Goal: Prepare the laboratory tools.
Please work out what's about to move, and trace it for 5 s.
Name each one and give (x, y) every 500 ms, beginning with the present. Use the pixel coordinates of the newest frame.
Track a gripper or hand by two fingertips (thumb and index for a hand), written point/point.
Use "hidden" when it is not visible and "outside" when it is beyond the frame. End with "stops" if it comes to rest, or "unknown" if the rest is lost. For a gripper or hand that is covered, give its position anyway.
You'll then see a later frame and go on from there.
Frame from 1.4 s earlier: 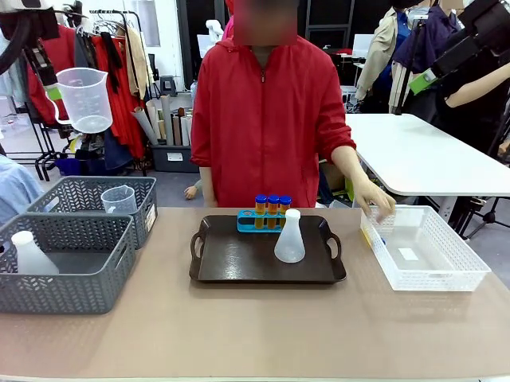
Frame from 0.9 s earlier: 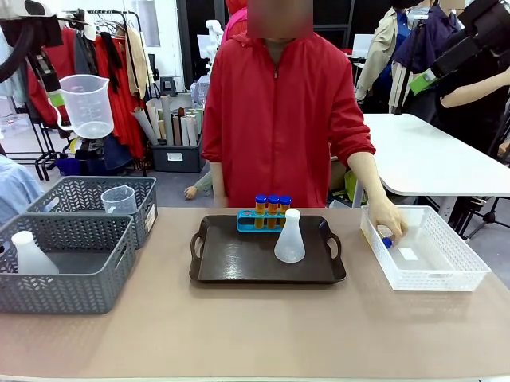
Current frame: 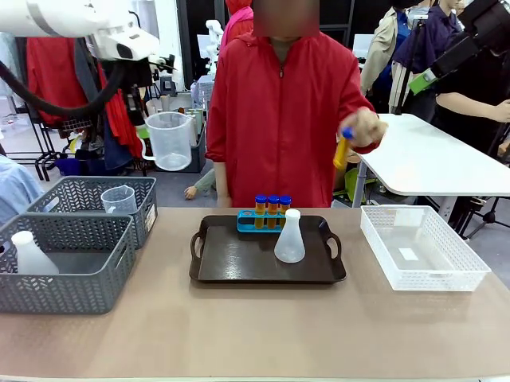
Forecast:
clear plastic measuring jug: (169, 141) (200, 165) (222, 192) (228, 212) (234, 225) (236, 235) (237, 238) stops
blue-capped test tube of orange liquid: (343, 148) (299, 74) (274, 12) (273, 3) (273, 2) (273, 4) (270, 22) (258, 76) (246, 152) (246, 195) (247, 210)
hand on the right: (340, 131)/(353, 135) outside outside outside outside outside outside (261, 58)/(255, 66) (250, 138)/(245, 140) (250, 181)/(245, 182) (252, 194)/(246, 196)
hand on the left: (230, 210)/(226, 220) (229, 208)/(225, 218) (227, 205)/(222, 215) (225, 204)/(220, 213) (224, 204)/(219, 213) (224, 204)/(219, 213) (225, 205)/(220, 214) (227, 207)/(222, 216) (228, 209)/(223, 218) (225, 213)/(220, 222) (218, 214)/(213, 223)
robot's left gripper: (149, 138)/(149, 136) (188, 163)/(189, 161) (201, 187)/(202, 184) (209, 205)/(210, 203) (214, 217)/(216, 215) (217, 231)/(218, 228) (216, 232)/(219, 228) (213, 232)/(221, 221) (208, 223)/(218, 208) (193, 200)/(202, 184) (169, 165)/(177, 149)

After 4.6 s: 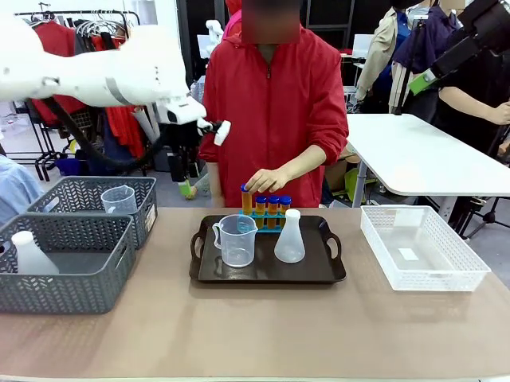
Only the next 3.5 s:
hand on the right: (250, 188)/(245, 189) (253, 196)/(246, 198) (282, 177)/(288, 183) (308, 191)/(317, 197) outside outside outside outside
robot's left gripper: (186, 194)/(196, 178) (164, 158)/(172, 142) (146, 115)/(150, 100) (130, 86)/(133, 74) (132, 88)/(136, 76) (123, 84)/(127, 72) (112, 75)/(116, 66) (113, 76)/(117, 66)

